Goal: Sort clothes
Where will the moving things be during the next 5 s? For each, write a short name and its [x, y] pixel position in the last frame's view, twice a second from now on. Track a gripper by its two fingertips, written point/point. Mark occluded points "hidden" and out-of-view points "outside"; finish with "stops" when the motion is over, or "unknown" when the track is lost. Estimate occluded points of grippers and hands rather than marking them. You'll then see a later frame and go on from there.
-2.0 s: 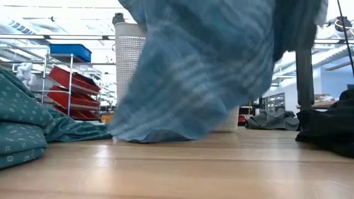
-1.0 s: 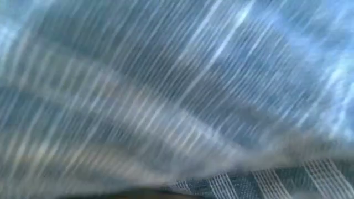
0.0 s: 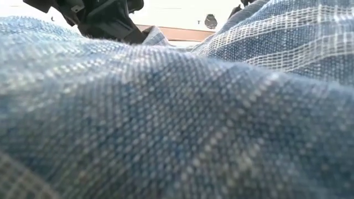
blue striped shirt: [180, 111] [180, 111] [182, 112] [185, 113] [193, 110] [200, 104] [204, 99] [203, 93] stops
robot's left gripper: [153, 54]/[153, 54] [148, 43]/[139, 30] [127, 20]/[112, 6] outside outside outside outside outside outside [245, 2]/outside [244, 0]/outside
robot's right gripper: [220, 94]/[219, 94] [223, 99]/[213, 99] [232, 134]/[217, 128] [222, 142]/[219, 140] [224, 90]/[224, 90] [219, 47]/[219, 48] outside outside outside outside outside

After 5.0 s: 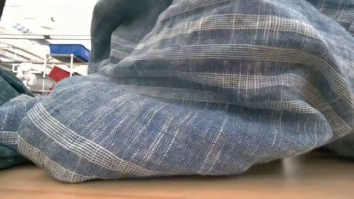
blue striped shirt: [202, 91] [187, 61] [172, 30] [163, 11] [175, 41] [174, 64] [172, 78] [172, 79] stops
robot's left gripper: [244, 0]/outside outside outside outside [182, 3]/[183, 3] [174, 65]/[175, 65] [183, 94]/[184, 94] [178, 79]/[181, 80] [163, 43]/[168, 42] outside outside
robot's right gripper: outside outside outside outside outside outside outside outside outside outside outside/[273, 2]

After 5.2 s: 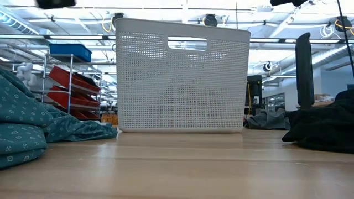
teal patterned shirt: [30, 123] [30, 123] [30, 123] [39, 122] [47, 122] [64, 117] [93, 104] [115, 98] [116, 99] [103, 96] [97, 91]
robot's left gripper: outside outside outside outside outside [79, 60]/[78, 60] outside outside outside outside outside
robot's right gripper: outside/[272, 4] outside/[267, 2] outside/[267, 2] outside/[267, 2] outside outside outside outside/[266, 2] outside outside outside

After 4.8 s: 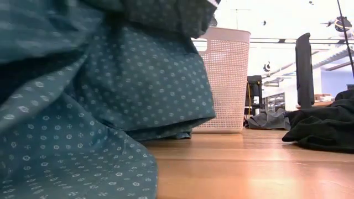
teal patterned shirt: [97, 91] [97, 91] [97, 91] [98, 92] [99, 93] [120, 99] [154, 108] [174, 113] [172, 119] [173, 113] [191, 91]
robot's left gripper: outside outside outside outside outside outside outside [262, 32]/[281, 22] [221, 145]/[230, 158] [224, 174]/[224, 175] outside

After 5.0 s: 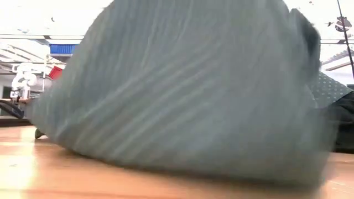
teal patterned shirt: [191, 91] [185, 69] [158, 61] [155, 67] [149, 71] [149, 71] [167, 88] [176, 107] [175, 120] [174, 133] [171, 135]
robot's left gripper: outside outside outside outside outside outside outside outside [85, 93]/[85, 93] [113, 109]/[111, 109] [118, 0]/outside
robot's right gripper: outside outside outside outside outside outside outside [251, 23]/[251, 23] [234, 95]/[234, 95] [236, 117]/[232, 118] [239, 136]/[232, 134]

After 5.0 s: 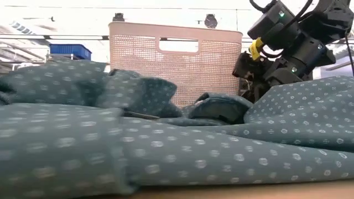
teal patterned shirt: [171, 135] [169, 135] [183, 127] [167, 112] [145, 117] [129, 121] [128, 114] [127, 108] stops
white laundry basket: [175, 78] [166, 78] stops
robot's left gripper: [118, 0]/outside outside outside outside outside outside outside outside [132, 15]/outside [114, 45]/[77, 20] [124, 20]/outside
robot's right gripper: [239, 136]/[232, 134] [227, 133]/[226, 132] [261, 82]/[260, 83] [192, 9]/[192, 10] [117, 104]/[117, 104] [84, 44]/[93, 59] outside outside outside outside outside

